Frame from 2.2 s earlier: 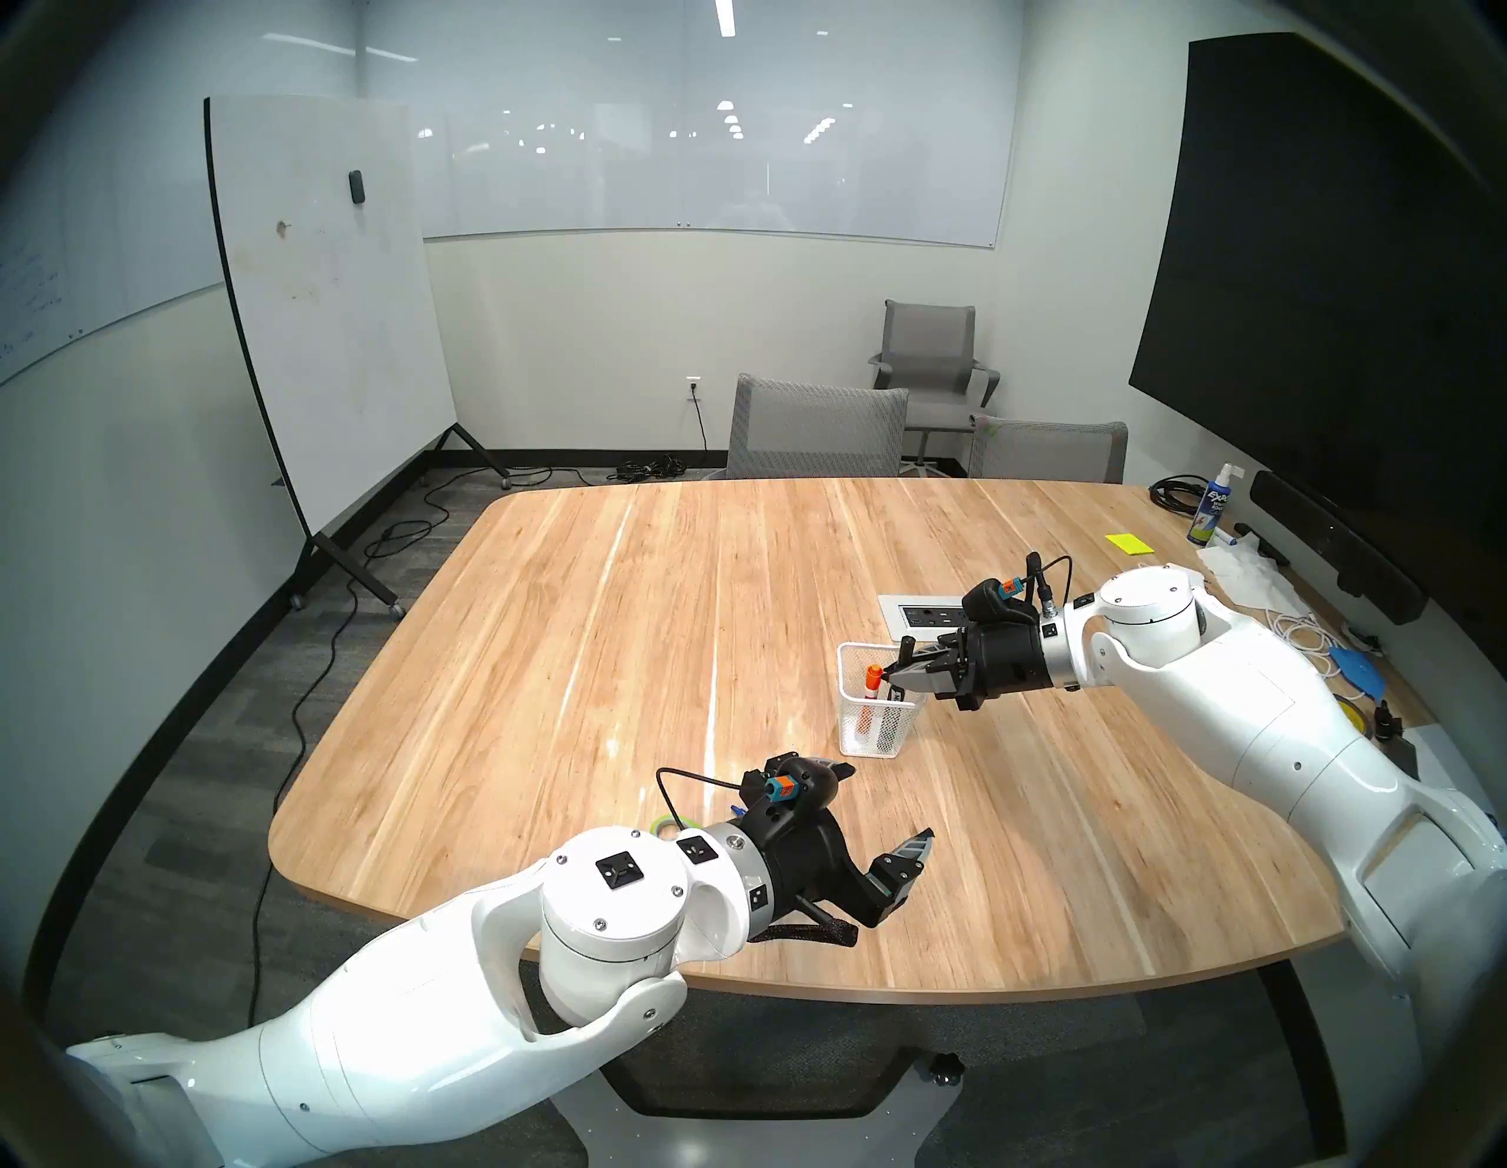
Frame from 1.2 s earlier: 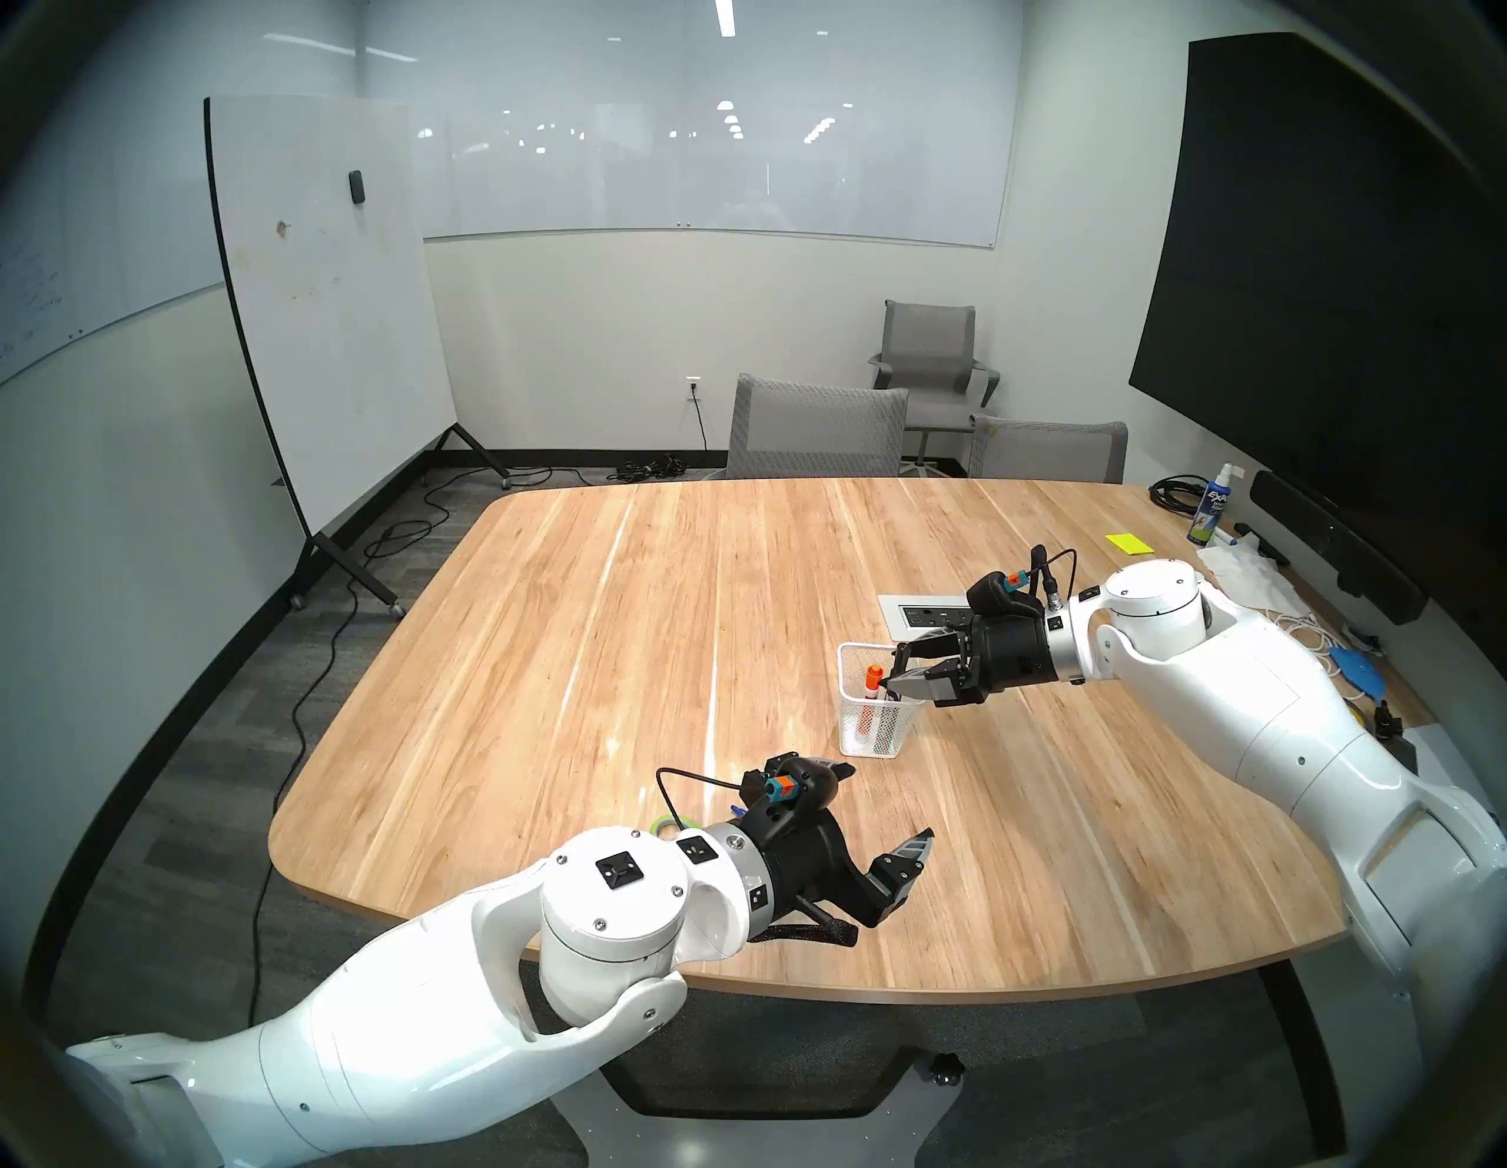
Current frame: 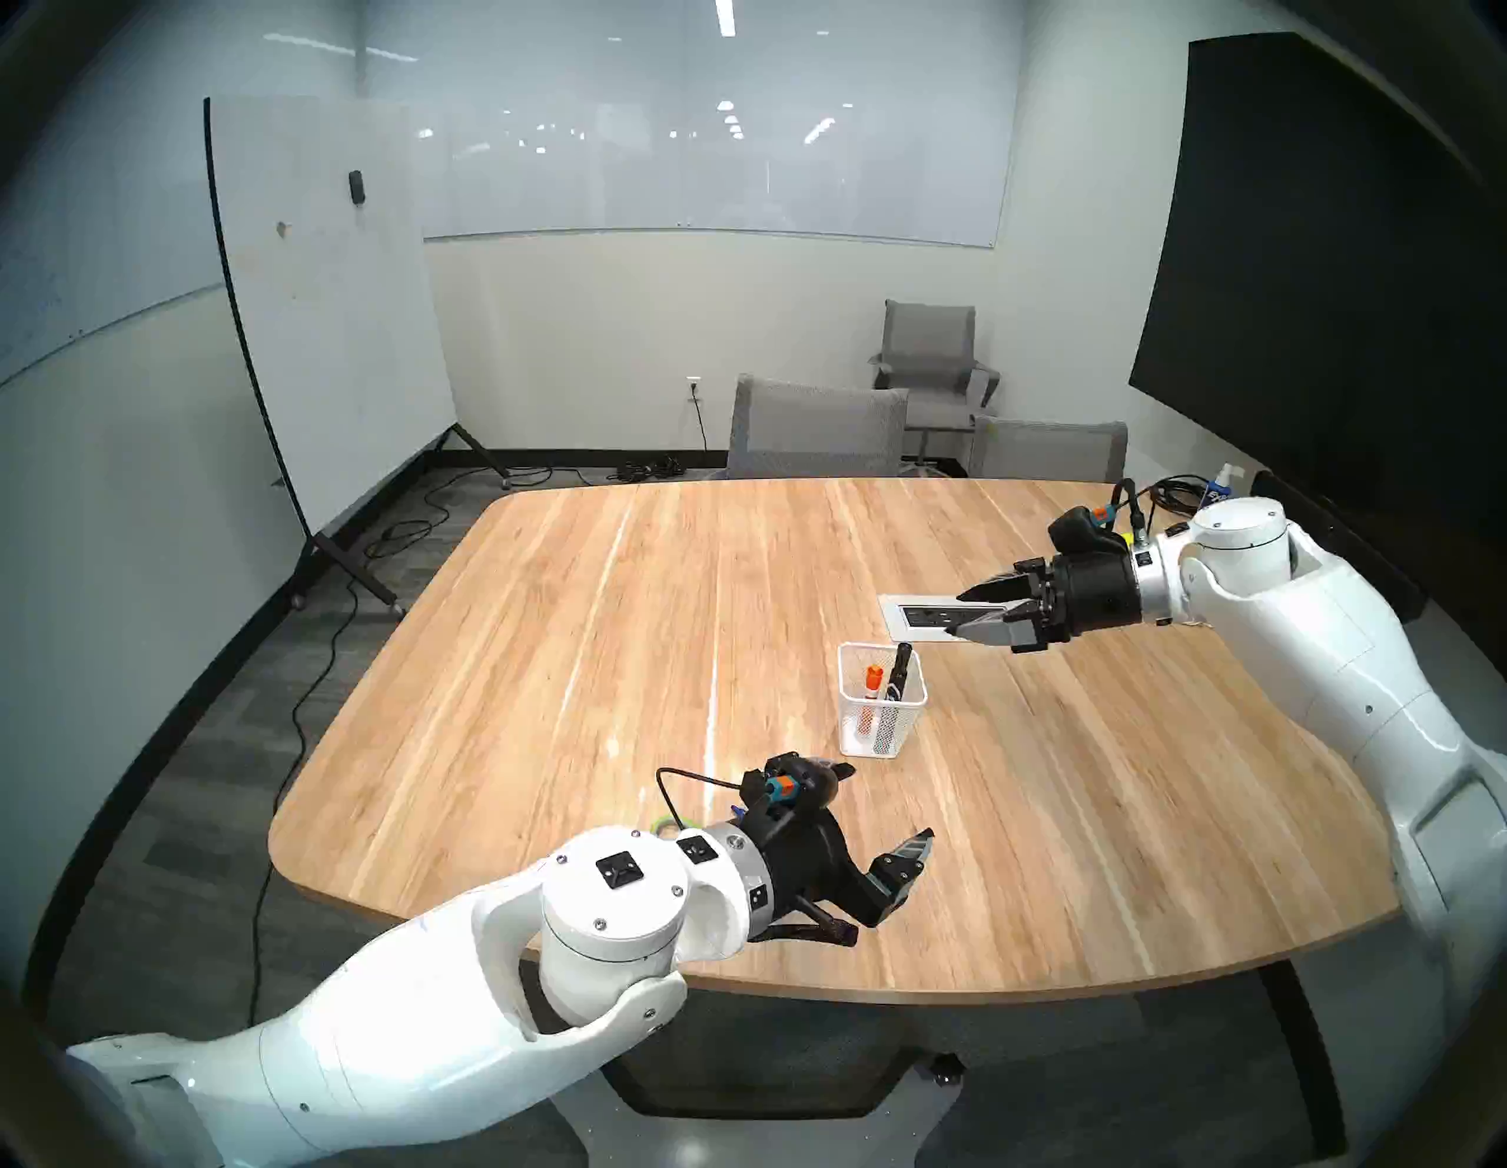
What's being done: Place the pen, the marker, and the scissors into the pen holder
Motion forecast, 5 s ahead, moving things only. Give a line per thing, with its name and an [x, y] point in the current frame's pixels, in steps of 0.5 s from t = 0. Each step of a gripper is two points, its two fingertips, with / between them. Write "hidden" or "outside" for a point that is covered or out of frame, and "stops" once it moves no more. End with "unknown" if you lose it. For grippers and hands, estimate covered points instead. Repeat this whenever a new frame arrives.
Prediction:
robot's left gripper: [858, 770]/[927, 826] [858, 770]/[927, 826] [858, 770]/[927, 826] [858, 770]/[927, 826] [858, 770]/[927, 826] [861, 768]/[930, 825] [865, 771]/[935, 826] [831, 807]/[897, 866] [782, 797]/[848, 855] [770, 800]/[830, 859] [729, 801]/[780, 858]
robot's right gripper: [962, 600]/[951, 631] [1021, 616]/[1021, 652] [1040, 650]/[1047, 694] [1026, 689]/[1037, 742] [1022, 705]/[1035, 761] stops

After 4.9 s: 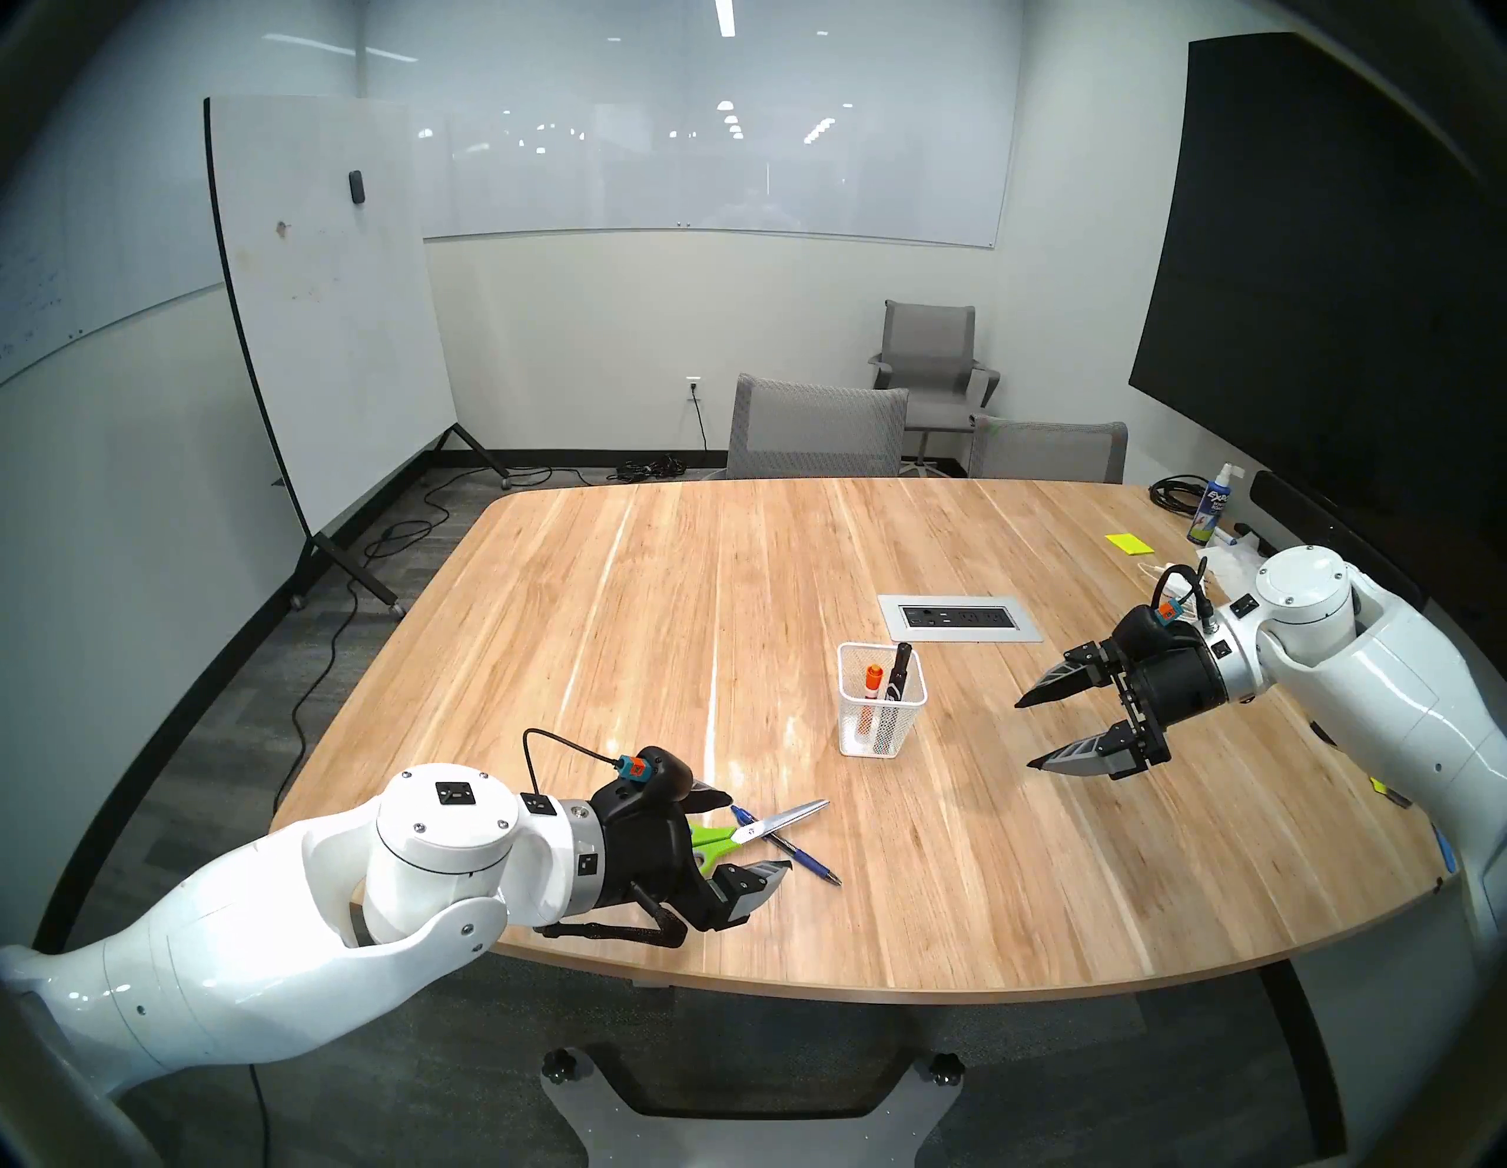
robot's left gripper: [735, 800]/[788, 858] [722, 787]/[770, 838] [750, 799]/[797, 847] [761, 793]/[808, 838] [755, 809]/[803, 854] [742, 822]/[790, 868] [741, 818]/[789, 864] [746, 830]/[794, 878] [733, 828]/[781, 874] stops

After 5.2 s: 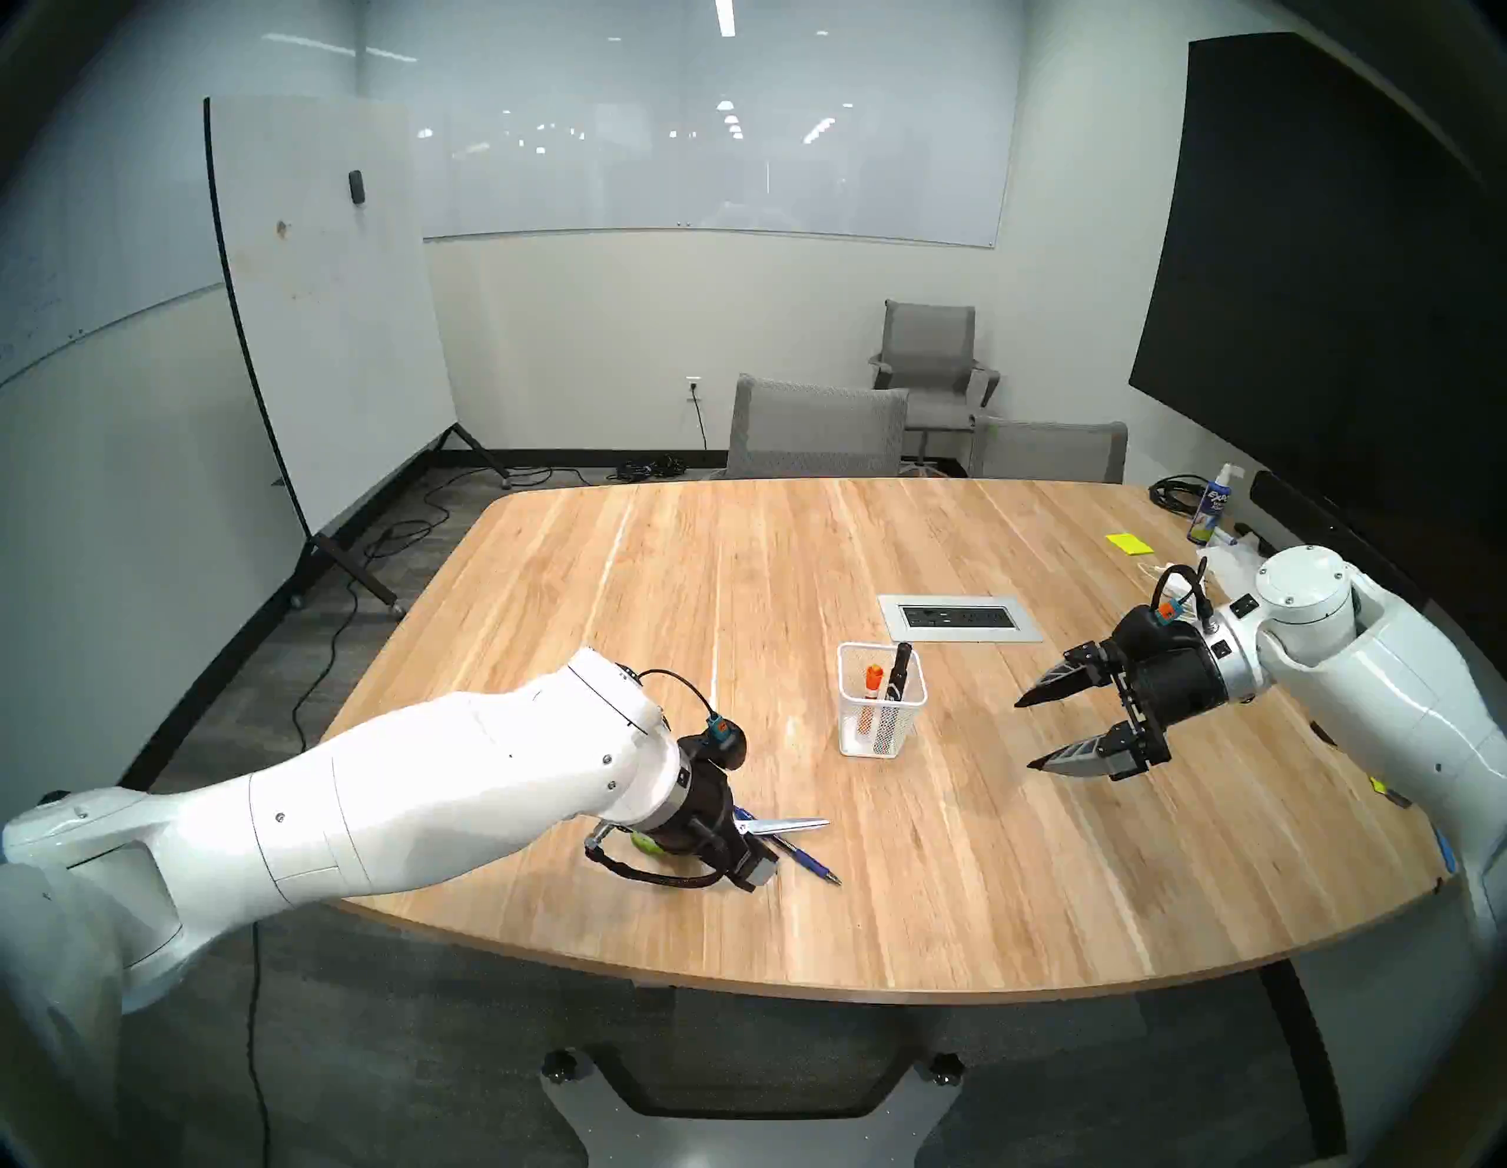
green-handled scissors: [709, 829] [709, 829] [709, 829] [709, 829] [709, 829] [709, 830] [709, 836] [713, 843] [718, 855] stops
robot's left gripper: [722, 820]/[772, 866] [727, 804]/[776, 850] [725, 809]/[774, 857] [713, 820]/[757, 873] [712, 807]/[752, 860] [716, 812]/[753, 866] [720, 823]/[755, 875] [728, 827]/[759, 874] [738, 841]/[756, 869] [749, 849]/[758, 861] [754, 848]/[762, 860]

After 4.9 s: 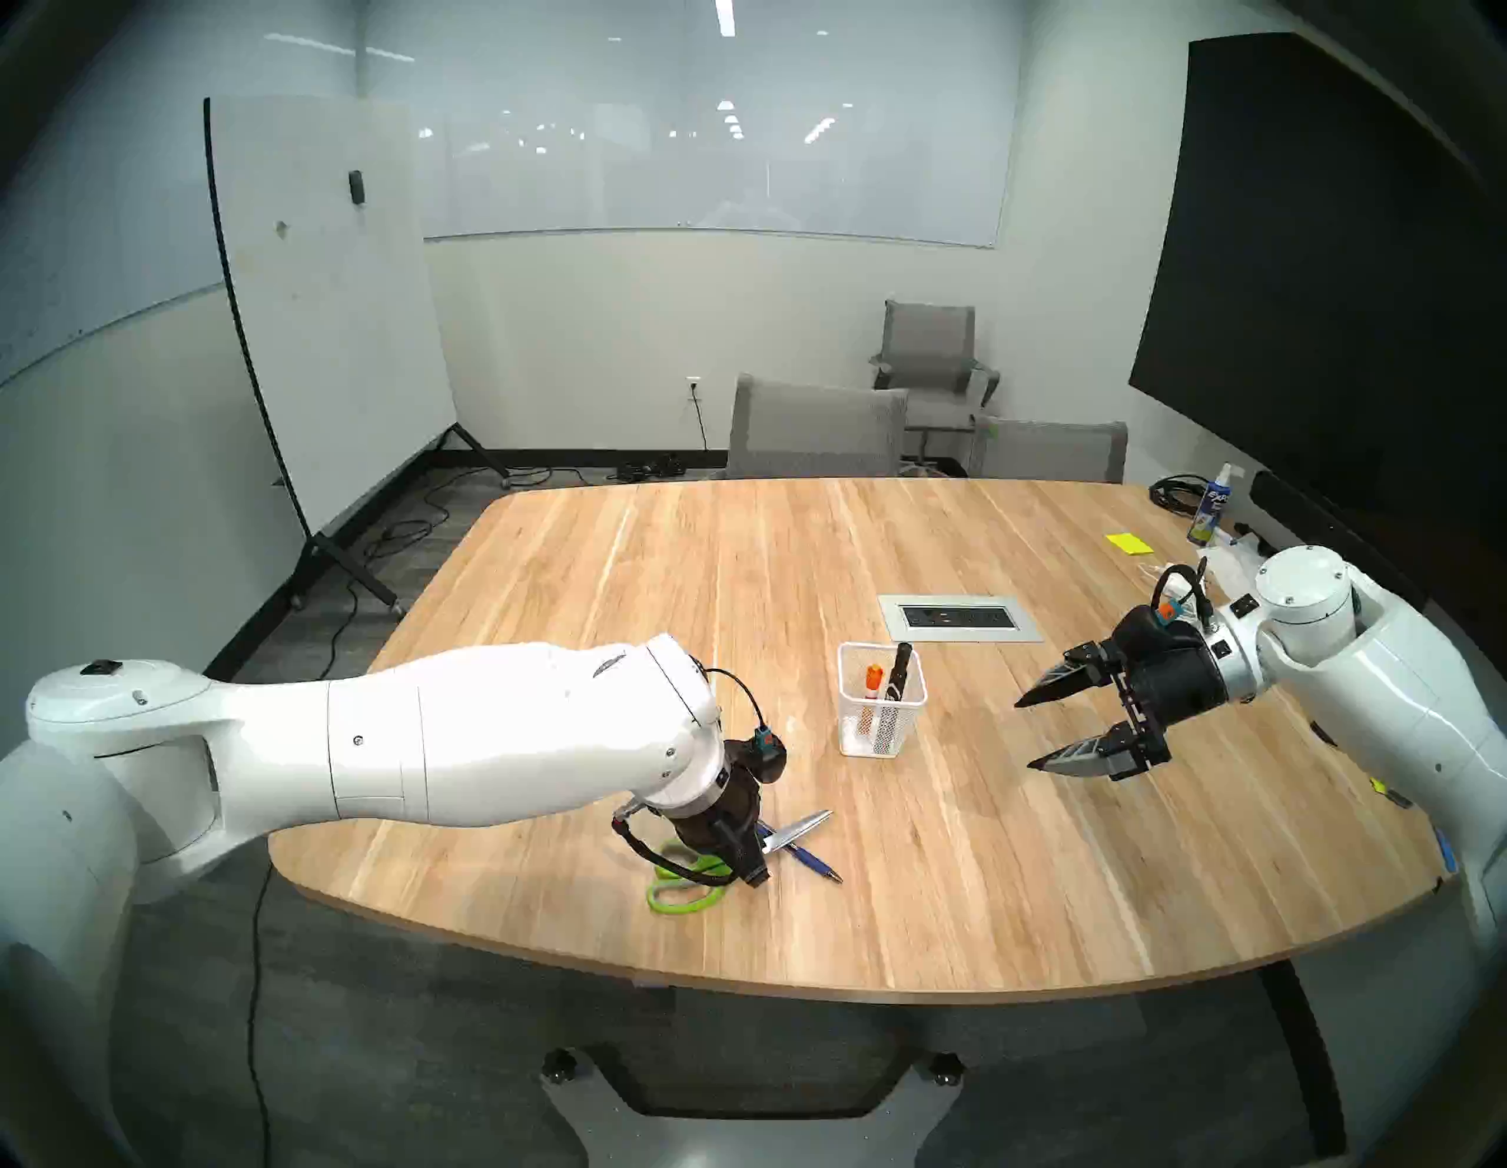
green-handled scissors: [723, 867] [732, 852] [744, 822] [779, 791] [807, 798] [813, 790] [821, 800] [841, 817] [850, 830] [853, 843] [874, 841]
robot's left gripper: [753, 848]/[761, 860] [765, 833]/[773, 844] [773, 802]/[781, 813] [804, 770]/[812, 781] [840, 780]/[848, 791] [845, 768]/[854, 778] [852, 782]/[860, 792] [871, 803]/[878, 814] [884, 818]/[890, 830] [880, 835]/[886, 846] [903, 825]/[910, 835]
robot's right gripper: [1022, 706]/[1035, 763] [1022, 706]/[1035, 763] [1022, 706]/[1035, 763] [1022, 706]/[1035, 763] [1022, 706]/[1035, 763] [1022, 706]/[1035, 763] [1022, 706]/[1035, 763] [1022, 706]/[1035, 763] [1024, 713]/[1038, 774] [1023, 737]/[1047, 804] [1016, 759]/[1039, 829]

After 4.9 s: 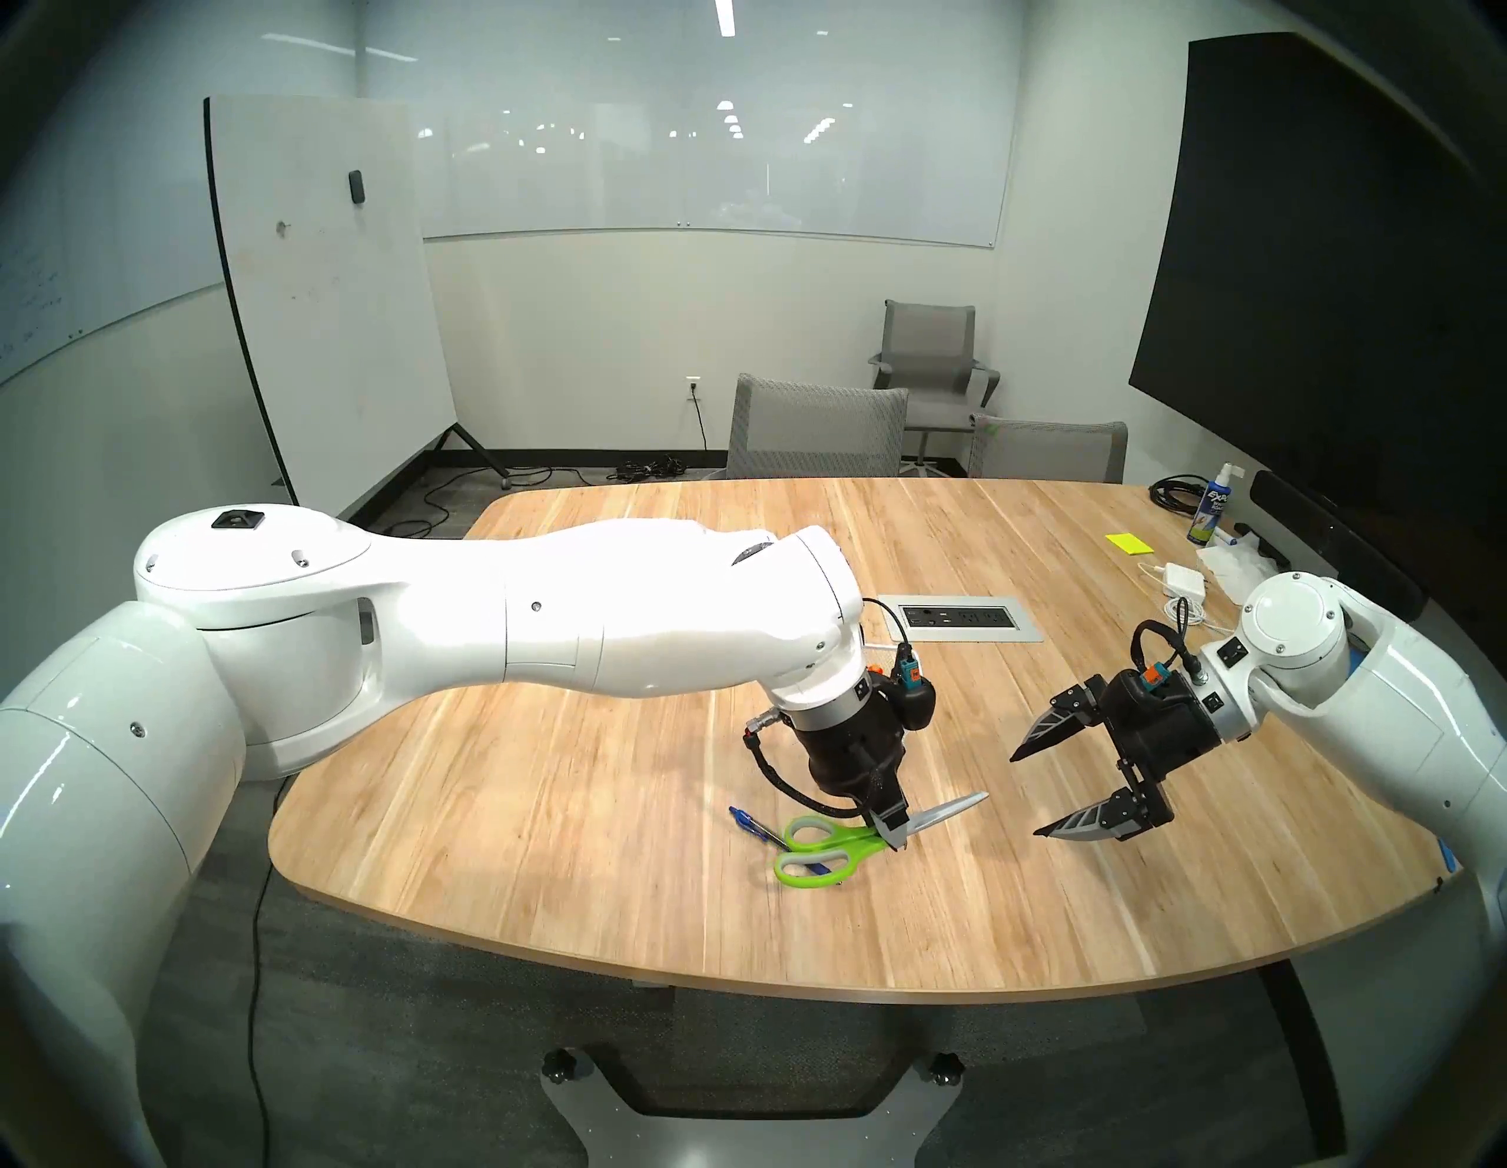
green-handled scissors: [864, 843] [911, 834] [916, 862] [903, 874] [891, 876] [899, 872] [910, 865] [926, 860] stops
robot's left gripper: [892, 832]/[899, 842] [938, 818]/[946, 826] [950, 851]/[958, 858] [932, 861]/[940, 867] [923, 862]/[930, 868] [933, 860]/[940, 865] [938, 854]/[945, 860] [958, 845]/[965, 851] [972, 851]/[980, 856] stops
robot's right gripper: [1018, 758]/[1041, 828] [1008, 761]/[1028, 833] [1005, 761]/[1021, 834] [1005, 757]/[1021, 831] [1009, 770]/[1031, 848] [1004, 773]/[1025, 852] [1002, 770]/[1020, 850] [1003, 779]/[1017, 842] [1002, 778]/[1018, 850] [1007, 800]/[1016, 840] [1014, 820]/[1015, 825]

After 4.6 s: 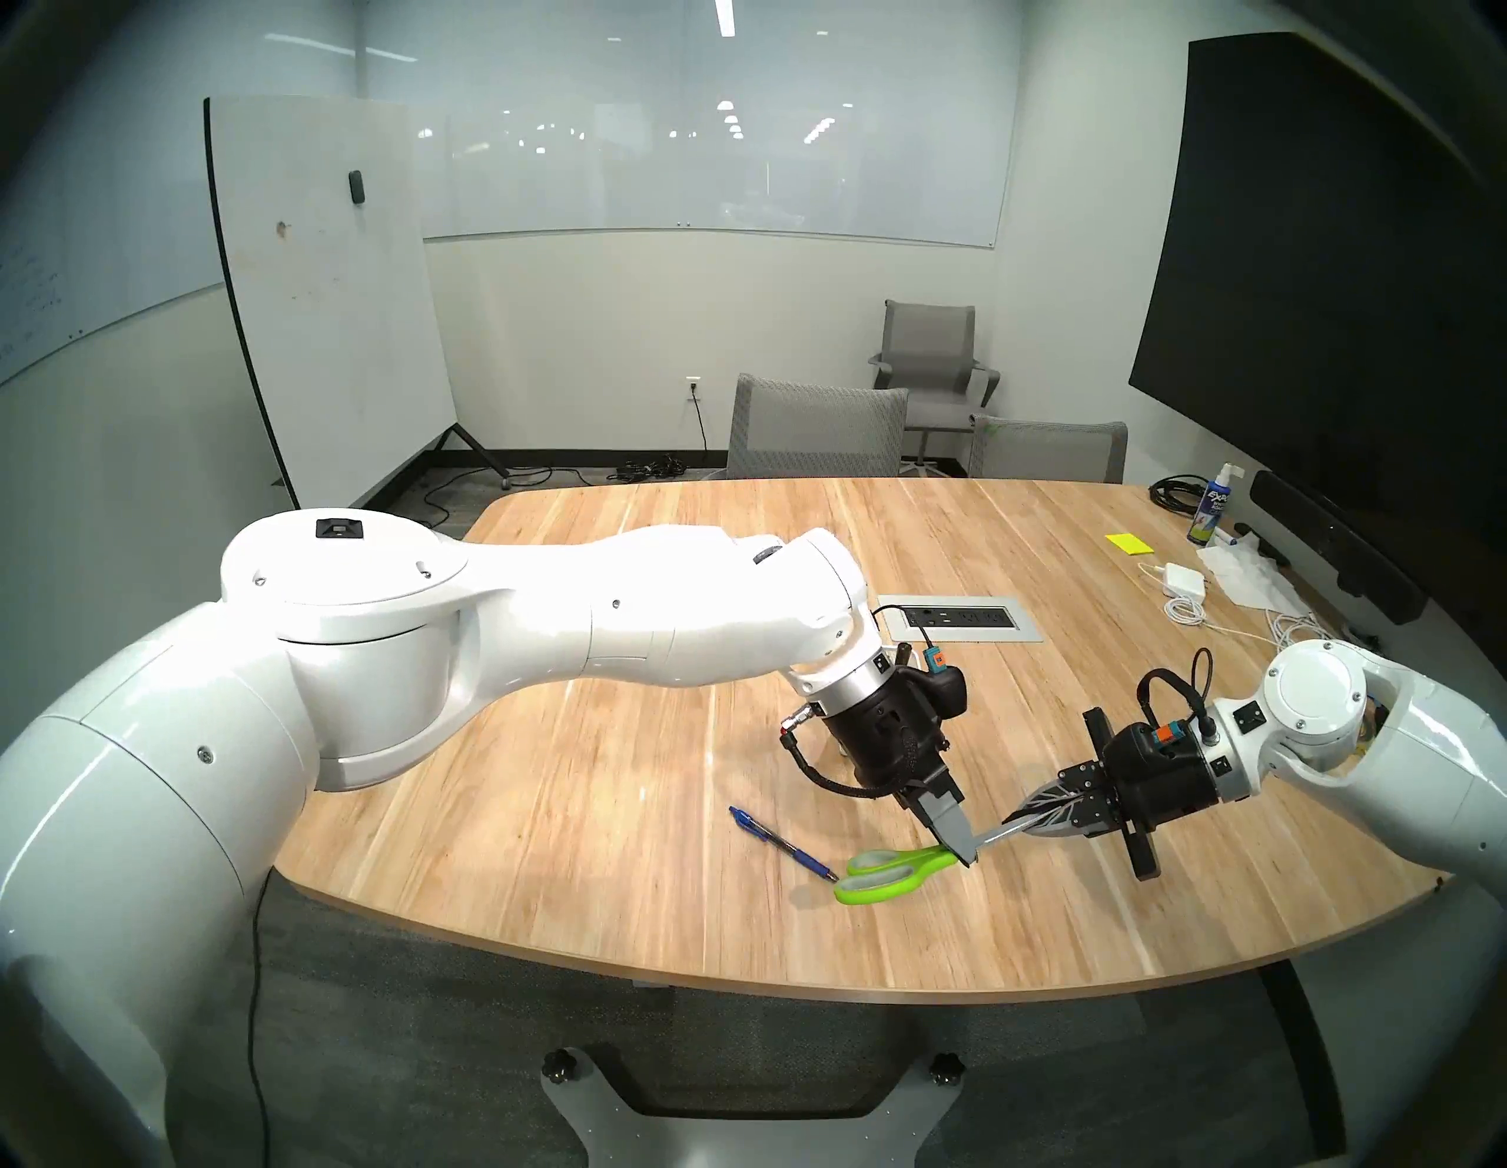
green-handled scissors: [928, 860] [929, 851] [930, 842] [930, 840] [936, 835] [943, 822] [959, 805] [963, 804] [957, 810] [936, 823] [916, 836]
robot's left gripper: [964, 851]/[972, 856] [969, 851]/[984, 861] [962, 850]/[1002, 880] [943, 855]/[983, 890] [935, 860]/[976, 896] [929, 861]/[970, 899] [921, 854]/[962, 894] [910, 852]/[943, 884] [923, 867]/[931, 876] [902, 885]/[909, 893] [868, 884]/[875, 893]
robot's right gripper: [1009, 813]/[1013, 829] [1015, 820]/[1017, 825] [1021, 825]/[1022, 828] [1021, 825]/[1022, 828] [1023, 820]/[1024, 822] [1021, 808]/[1021, 810] [1025, 793]/[1025, 796] [1027, 795]/[1027, 798] [1027, 789]/[1034, 815] [1027, 773]/[1049, 841] [1044, 797]/[1075, 865]

